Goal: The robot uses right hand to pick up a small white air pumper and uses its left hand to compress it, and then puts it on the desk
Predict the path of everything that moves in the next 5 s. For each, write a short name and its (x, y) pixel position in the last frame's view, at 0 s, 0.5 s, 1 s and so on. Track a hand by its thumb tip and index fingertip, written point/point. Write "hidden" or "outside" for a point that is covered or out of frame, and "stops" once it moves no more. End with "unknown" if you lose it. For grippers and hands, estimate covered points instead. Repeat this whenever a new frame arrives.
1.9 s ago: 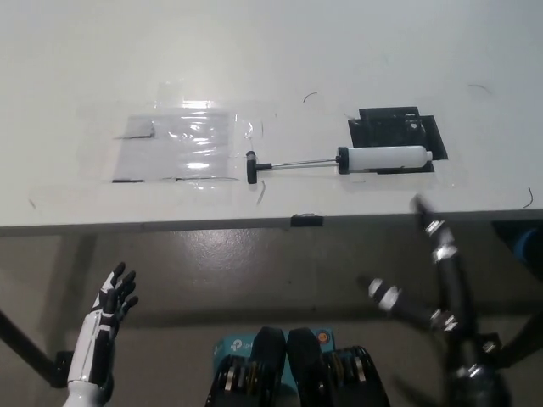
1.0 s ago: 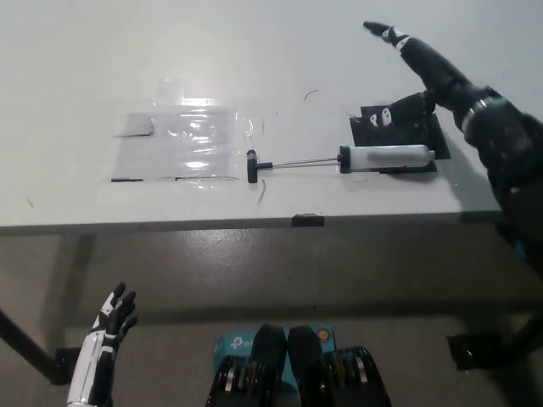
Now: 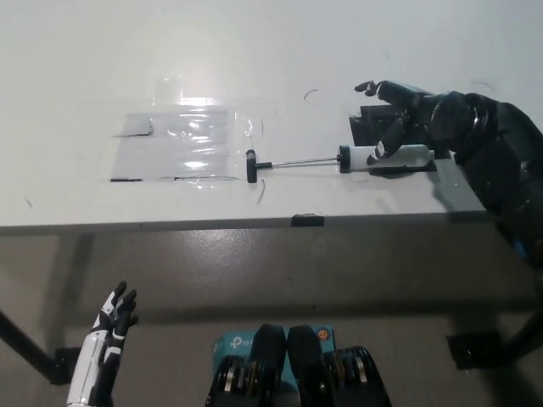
small white air pump with black T-handle: (350, 159) (350, 159) (350, 159) (349, 156) (349, 109) (356, 82) (332, 81) (310, 144) (296, 206) (285, 231) (285, 232)
left robot hand: (126, 312)/(124, 283) (131, 315)/(122, 282) (129, 314)/(119, 282) (129, 313)/(119, 282) (128, 299)/(117, 266) (125, 292)/(117, 259) (121, 285)/(114, 248) (96, 249)/(110, 200) (95, 196)/(116, 138) (128, 167)/(152, 105) (136, 178)/(163, 104)
right robot hand: (369, 162)/(356, 89) (360, 169)/(343, 99) (368, 180)/(351, 113) (367, 170)/(358, 119) (364, 136)/(359, 93) (374, 113)/(370, 72) (354, 115)/(336, 69) (336, 177)/(314, 132) (333, 231)/(301, 189) (329, 252)/(289, 208) (325, 253)/(286, 211)

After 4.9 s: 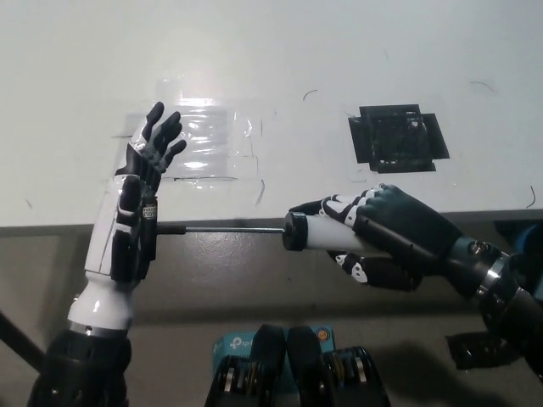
small white air pump with black T-handle: (287, 231) (278, 234) (275, 238) (283, 230) (345, 164) (396, 92) (403, 110) (420, 111) (425, 109) (422, 109) (421, 110)
left robot hand: (132, 177)/(160, 103) (153, 180)/(173, 105) (183, 185)/(195, 113) (186, 193)/(193, 124) (97, 221)/(108, 157) (97, 279)/(110, 222) (106, 302)/(121, 244) (109, 305)/(125, 245) (114, 291)/(129, 233) (117, 274)/(132, 218) (119, 264)/(134, 210)
right robot hand: (329, 252)/(290, 210) (308, 255)/(268, 213) (291, 258)/(254, 217) (289, 250)/(252, 208) (347, 186)/(310, 137) (396, 113)/(376, 66) (396, 121)/(382, 76) (388, 136)/(376, 77) (411, 51)/(462, 15) (407, 137)/(474, 58) (392, 249)/(453, 124)

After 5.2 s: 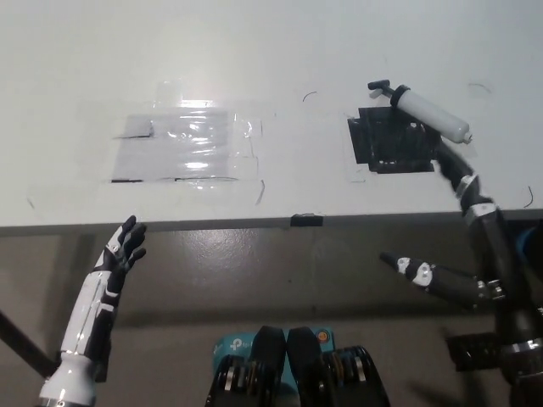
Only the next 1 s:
left robot hand: (119, 270)/(133, 217) (123, 282)/(136, 233) (126, 304)/(137, 263)
right robot hand: (381, 256)/(431, 138) (344, 303)/(382, 220) (345, 337)/(378, 263)

